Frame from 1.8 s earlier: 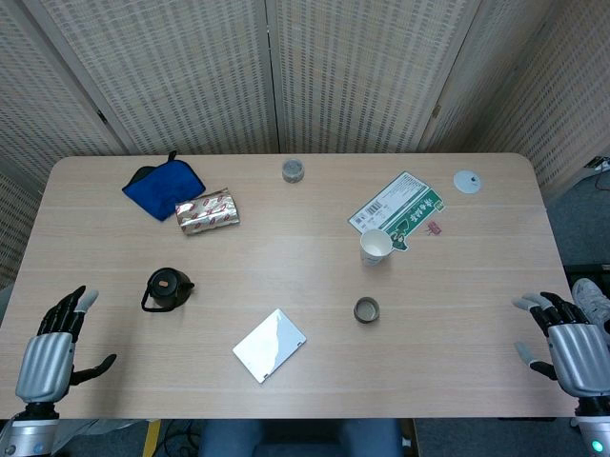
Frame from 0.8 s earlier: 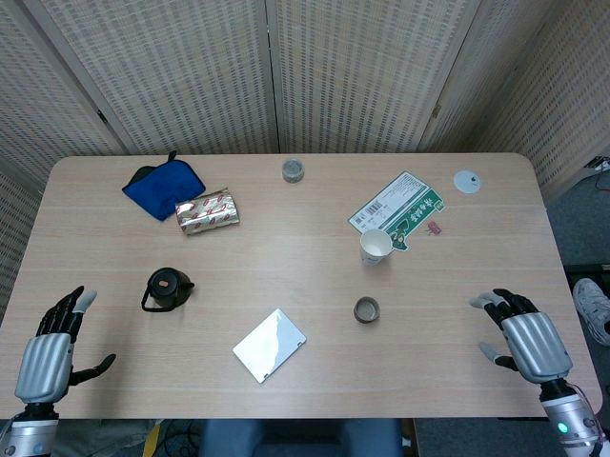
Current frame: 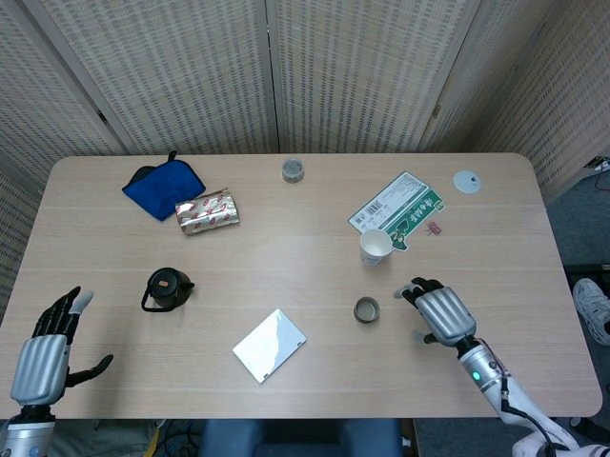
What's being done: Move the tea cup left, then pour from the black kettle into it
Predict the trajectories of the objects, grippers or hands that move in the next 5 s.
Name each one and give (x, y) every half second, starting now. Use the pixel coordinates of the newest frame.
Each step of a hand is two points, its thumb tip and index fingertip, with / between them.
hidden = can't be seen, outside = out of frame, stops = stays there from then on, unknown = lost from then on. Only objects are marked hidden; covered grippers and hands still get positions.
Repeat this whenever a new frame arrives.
small dark tea cup: (366, 310) (366, 310) (366, 310) (366, 310) (358, 308) (322, 300) (289, 292) (270, 288) (264, 286) (262, 285) (259, 282)
left robot hand: (112, 355)/(91, 292) (108, 356)/(87, 292) (104, 356)/(82, 292) (102, 356)/(80, 292) (100, 356)/(77, 292) (99, 356)/(77, 292) (97, 356)/(74, 292) (91, 357)/(68, 293) (87, 358)/(63, 294) (82, 359)/(56, 295) (83, 357)/(57, 293)
right robot hand: (414, 333)/(395, 296) (390, 330)/(370, 294) (380, 326)/(360, 291) (376, 328)/(357, 295) (368, 324)/(350, 294) (331, 314)/(312, 285) (298, 305)/(276, 276) (280, 300)/(257, 272) (274, 297)/(251, 270) (271, 296)/(248, 268) (275, 293)/(248, 260)

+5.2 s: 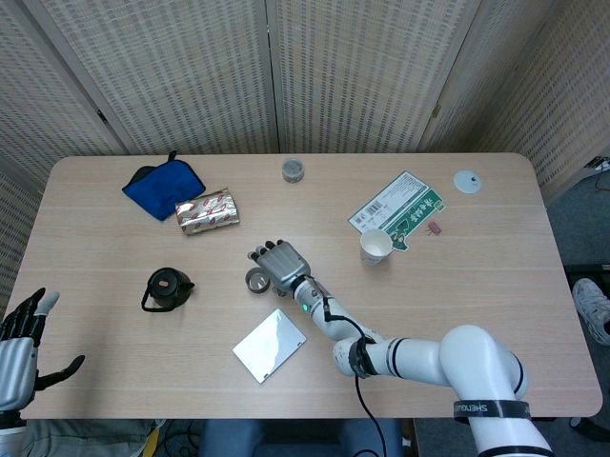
left robot hand: (84, 356)/(58, 292) (96, 343)/(76, 281) (110, 336)/(101, 281) (126, 336)/(122, 289) (154, 330)/(155, 301) (169, 317)/(167, 297) (183, 309)/(176, 291) (182, 304)/(173, 288) (162, 301)/(160, 286) (165, 309)/(154, 288) (171, 312)/(153, 292)
right robot hand: (277, 291)/(249, 256) (342, 282)/(321, 248) (430, 298)/(416, 260) (489, 318)/(483, 277) (510, 313)/(508, 272) (527, 313)/(527, 270) (537, 314)/(539, 270) (541, 315)/(544, 270) (540, 316)/(543, 272) (542, 316)/(544, 271) (552, 311)/(556, 268)

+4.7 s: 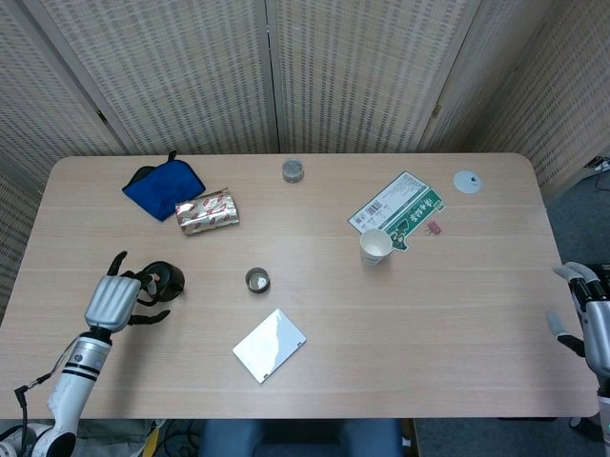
black kettle: (161, 284) (161, 284) (161, 284) (161, 284) (161, 284) (160, 284) (159, 286) (158, 289) (156, 291) (150, 293) (143, 295)
left robot hand: (170, 311)/(152, 292) (172, 312)/(154, 292) (173, 311)/(155, 291) (169, 314)/(151, 295) (169, 318)/(149, 297) (171, 322)/(148, 301) (173, 327)/(148, 308) (174, 328)/(148, 316) (174, 318)/(146, 314) (171, 304)/(139, 303) (166, 290)/(131, 291)
right robot hand: (549, 311)/(554, 268) (554, 311)/(558, 267) (556, 312)/(560, 268) (553, 313)/(558, 268) (555, 314)/(560, 269) (556, 314)/(562, 269) (557, 313)/(563, 269) (558, 313)/(565, 268) (559, 310)/(565, 266) (561, 308)/(568, 264) (564, 307)/(573, 263)

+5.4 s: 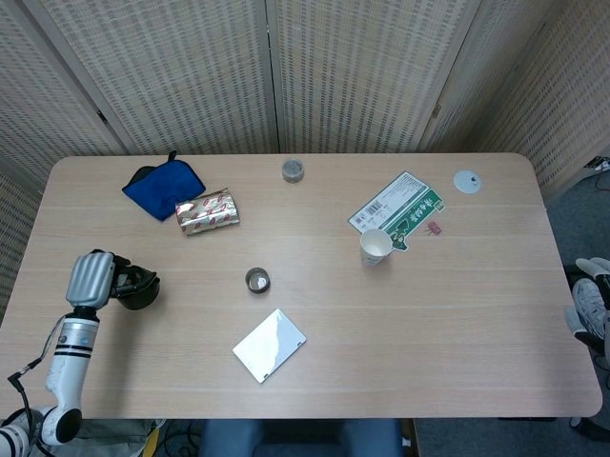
black kettle: (136, 288) (138, 282) (148, 279) (176, 275) (200, 270) (217, 267) (232, 265) (232, 262) (228, 259) (226, 257) (223, 255)
left robot hand: (155, 274)/(122, 281) (148, 274)/(123, 279) (153, 274)/(137, 280) (186, 271)/(168, 277) (211, 268)/(196, 273) (229, 266)/(217, 271) (245, 265)/(233, 269) (246, 266)/(234, 269) (245, 267)/(231, 267) (242, 267)/(229, 266) (240, 266)/(227, 265)
right robot hand: (567, 308)/(577, 262) (572, 309)/(580, 263) (575, 309)/(585, 264) (577, 312)/(586, 266) (578, 314)/(588, 268) (579, 314)/(590, 268) (583, 314)/(595, 268) (585, 315)/(598, 268) stops

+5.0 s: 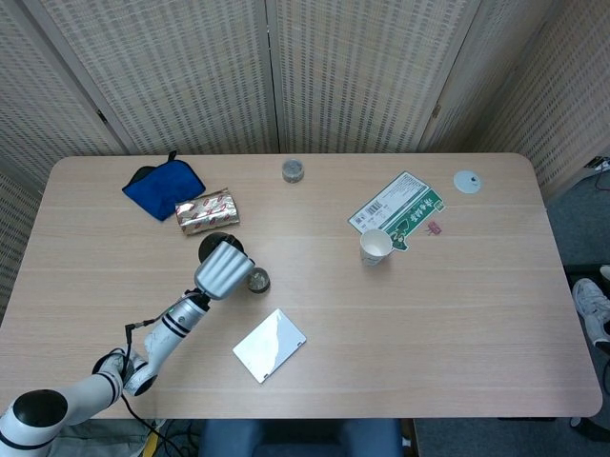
black kettle: (223, 255) (223, 255) (224, 256) (227, 259) (231, 262) (216, 263) (188, 267) (169, 276) (164, 284) (166, 288) (166, 290)
left robot hand: (240, 266)/(227, 265) (240, 266)/(227, 265) (241, 266)/(228, 265) (242, 265)/(228, 266) (241, 261)/(225, 265) (225, 251)/(202, 262) (206, 256)/(177, 265) (192, 271)/(161, 276) (188, 281)/(157, 284) (189, 287)/(158, 286) (188, 289)/(167, 277)
right robot hand: (588, 316)/(601, 269) (589, 316)/(602, 269) (591, 317)/(605, 269) (593, 317)/(607, 269) (594, 317)/(607, 269) (587, 314)/(600, 267) (577, 311)/(588, 265) (569, 309)/(579, 264) stops

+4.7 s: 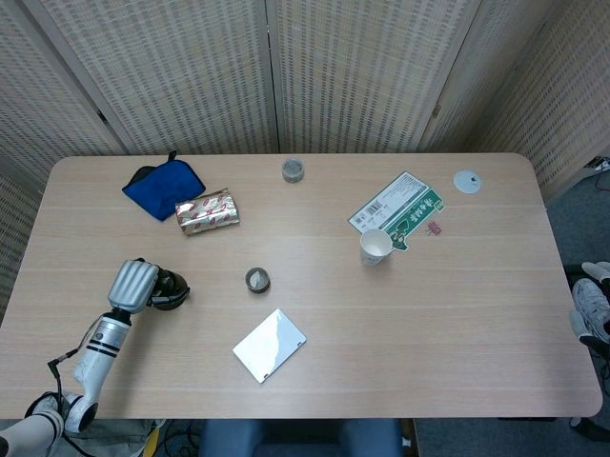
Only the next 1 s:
left robot hand: (189, 288)/(158, 286) (187, 290)/(173, 271) (164, 297)/(158, 264)
right robot hand: (574, 311)/(582, 266) (572, 311)/(580, 266) (551, 314)/(555, 271)

